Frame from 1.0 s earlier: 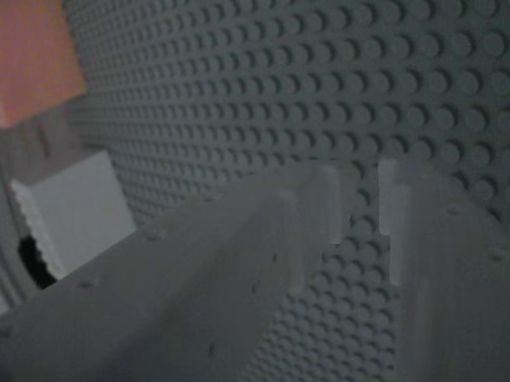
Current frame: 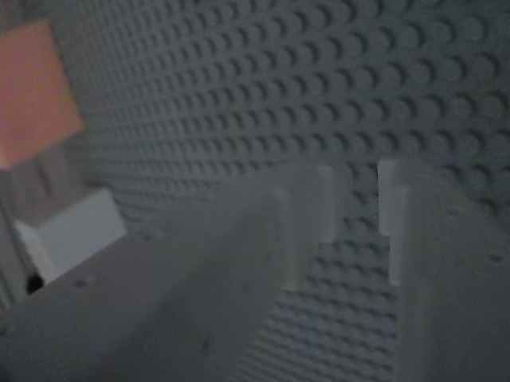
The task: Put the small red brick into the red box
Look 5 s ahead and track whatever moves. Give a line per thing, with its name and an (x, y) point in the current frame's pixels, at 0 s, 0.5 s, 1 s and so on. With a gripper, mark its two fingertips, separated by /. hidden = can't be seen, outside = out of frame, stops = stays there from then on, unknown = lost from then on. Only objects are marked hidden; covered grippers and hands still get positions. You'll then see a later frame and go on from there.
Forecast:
small red brick: hidden hidden (338, 170) (331, 162) (321, 152) (318, 149) (317, 147) (315, 145) (314, 146) hidden hidden
robot gripper: (347, 191)/(381, 191) (306, 188)/(381, 190) (266, 185)/(381, 188) (253, 185)/(381, 188) (246, 185)/(381, 188) (250, 185)/(381, 188) (257, 186)/(381, 188) (263, 187)/(382, 188) (263, 187)/(382, 188) (250, 186)/(381, 188) (247, 185)/(381, 188)

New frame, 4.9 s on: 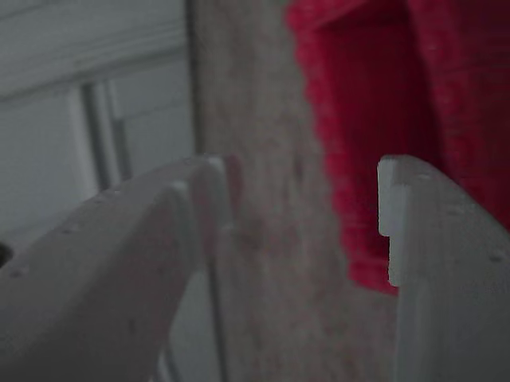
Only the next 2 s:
robot gripper: (239, 185)/(381, 188) (280, 187)/(381, 188) (320, 189)/(381, 189) (353, 191)/(381, 189) (353, 191)/(381, 189)

